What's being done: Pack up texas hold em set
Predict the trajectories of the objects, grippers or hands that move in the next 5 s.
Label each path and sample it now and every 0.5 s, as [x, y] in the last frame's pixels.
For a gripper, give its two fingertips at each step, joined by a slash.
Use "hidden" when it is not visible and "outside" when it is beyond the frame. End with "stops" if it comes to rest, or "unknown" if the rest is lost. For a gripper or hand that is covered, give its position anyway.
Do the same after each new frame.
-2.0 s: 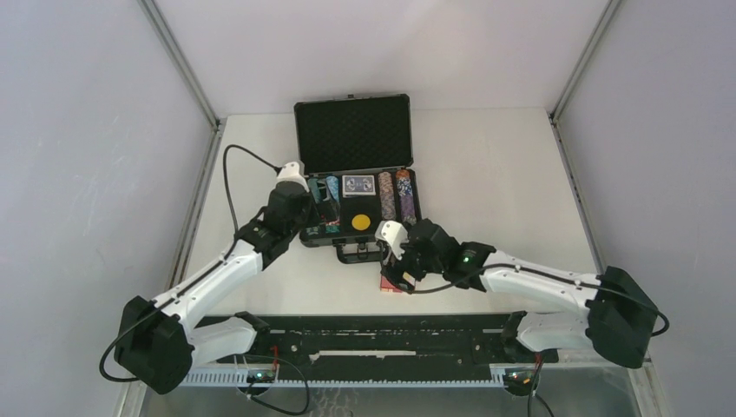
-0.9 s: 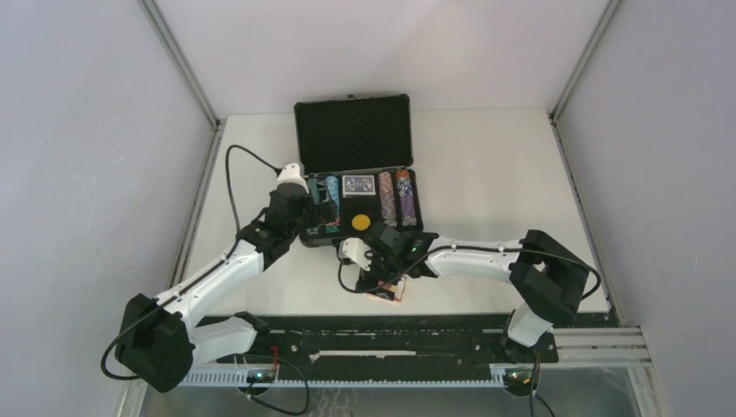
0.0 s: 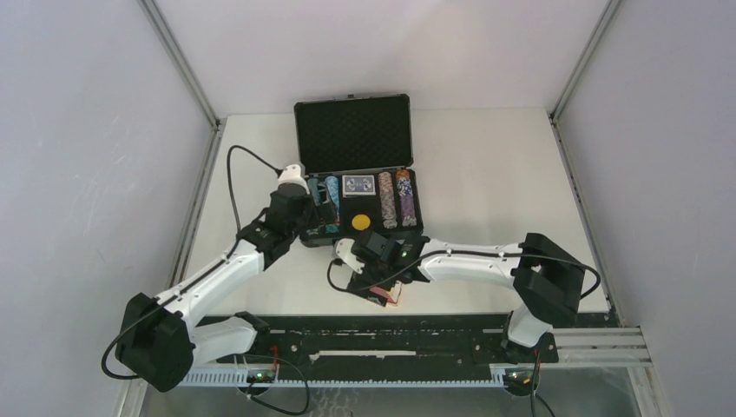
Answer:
red playing card box: [384, 290] [383, 289] [383, 287] [393, 281] hidden hidden hidden [355, 200] [354, 206] [360, 209] [360, 215]
robot's left gripper: [305, 211]/[334, 206] [303, 213]/[333, 207] [303, 213]/[332, 208] [302, 219]/[328, 214] [343, 241]/[362, 239] [377, 258]/[389, 260] [390, 260]/[392, 260] [350, 209]/[353, 208] [347, 209]/[351, 207] [354, 212]/[357, 210] [355, 219]/[358, 217]
robot's right gripper: [372, 298]/[381, 266] [373, 304]/[382, 273] [374, 300]/[383, 273] [382, 293]/[389, 272] [387, 274]/[395, 251] [386, 275]/[394, 251] [387, 273]/[396, 248] [399, 243]/[422, 216] [412, 231]/[440, 212] stops

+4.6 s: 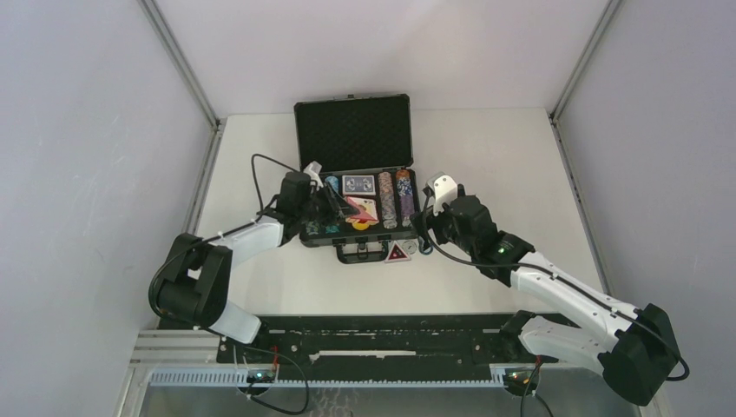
robot's left gripper: [354, 213]/[358, 211] [355, 219]/[359, 217] [326, 208]/[350, 200] [334, 216]/[360, 213] [346, 217]/[370, 215] [338, 188]/[362, 187] [343, 175]/[366, 173] [351, 184]/[373, 183] [344, 174]/[368, 173] [320, 185]/[348, 184] [319, 189]/[347, 187]
robot's right gripper: [413, 227]/[442, 209] [414, 227]/[443, 209] [414, 227]/[443, 209] [414, 228]/[443, 210] [416, 229]/[444, 211] [416, 229]/[445, 212] [419, 231]/[448, 215] [418, 231]/[447, 215] [440, 212]/[473, 208] [471, 229]/[497, 241] [469, 247]/[496, 262]

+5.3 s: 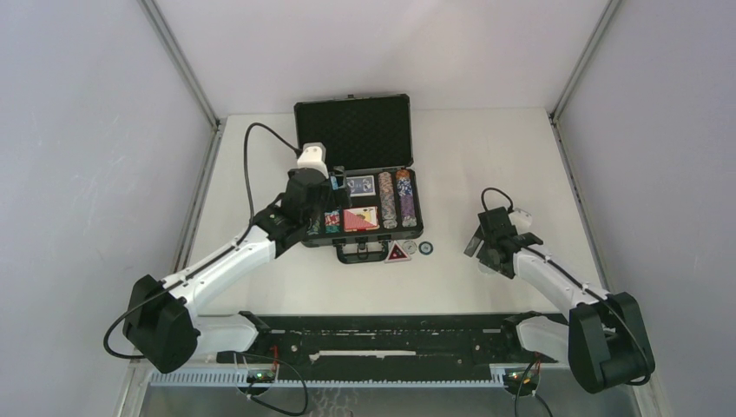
clear round dealer button: [489, 263] [488, 263] [483, 258] [471, 244] [423, 207] [377, 187] [357, 186] stops
robot's left gripper: [319, 189]/[347, 187] [319, 190]/[348, 189] [318, 192]/[347, 191] [316, 193]/[345, 192] [293, 198]/[320, 189] [286, 207]/[312, 197] [285, 208]/[311, 198] [285, 208]/[311, 198] [294, 206]/[320, 196] stops
robot's right gripper: [473, 253]/[500, 268] [477, 256]/[498, 268] [474, 254]/[493, 264] [463, 237]/[482, 246] [417, 202]/[438, 206] [373, 180]/[393, 180] [353, 183]/[377, 180] [370, 180]/[401, 177] [393, 253]/[420, 238] [384, 264]/[408, 248] [383, 262]/[402, 249]

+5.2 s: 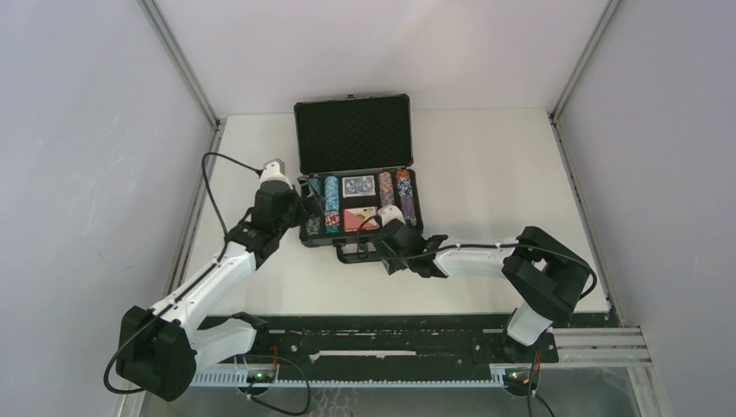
robot's right gripper: [386, 261]/[405, 250] [387, 252]/[407, 241] [369, 220]/[390, 210] [343, 211]/[365, 198] [377, 196]/[405, 186] [424, 240]/[450, 237] [419, 249]/[442, 246] [420, 243]/[437, 242] [422, 244]/[435, 243] [421, 249]/[441, 247] [419, 252]/[439, 250]

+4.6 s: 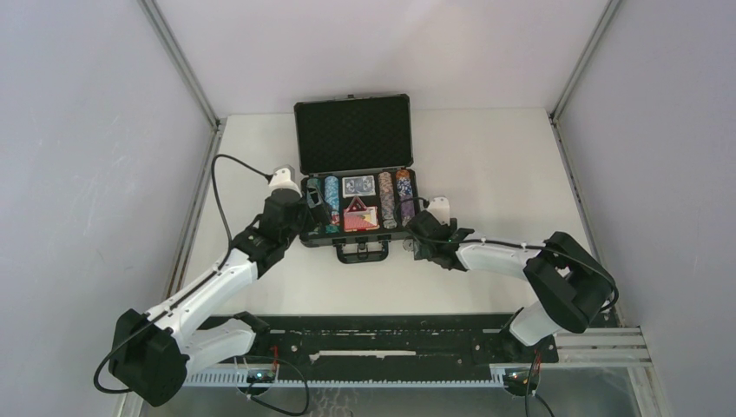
robot's right gripper: [420, 249]/[443, 248] [419, 252]/[439, 250] [418, 253]/[436, 252] [420, 254]/[433, 253] [423, 254]/[431, 253] [412, 259]/[434, 256] [411, 255]/[427, 253] [413, 255]/[426, 253] [411, 252]/[428, 249] [405, 258]/[426, 254] [404, 258]/[417, 255]

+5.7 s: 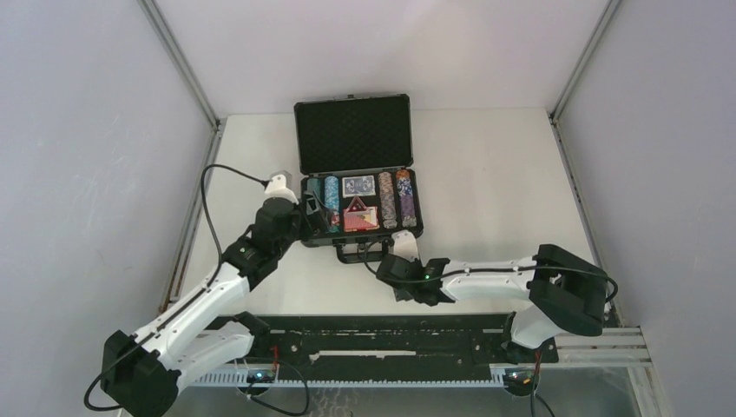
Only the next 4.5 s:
robot's right gripper: [398, 289]/[410, 285] [394, 304]/[407, 299] [390, 302]/[414, 294] [394, 316]/[416, 299] [394, 319]/[414, 301] [394, 315]/[412, 299] [391, 316]/[407, 300] [391, 317]/[409, 301] [397, 317]/[414, 303] [400, 315]/[413, 304]

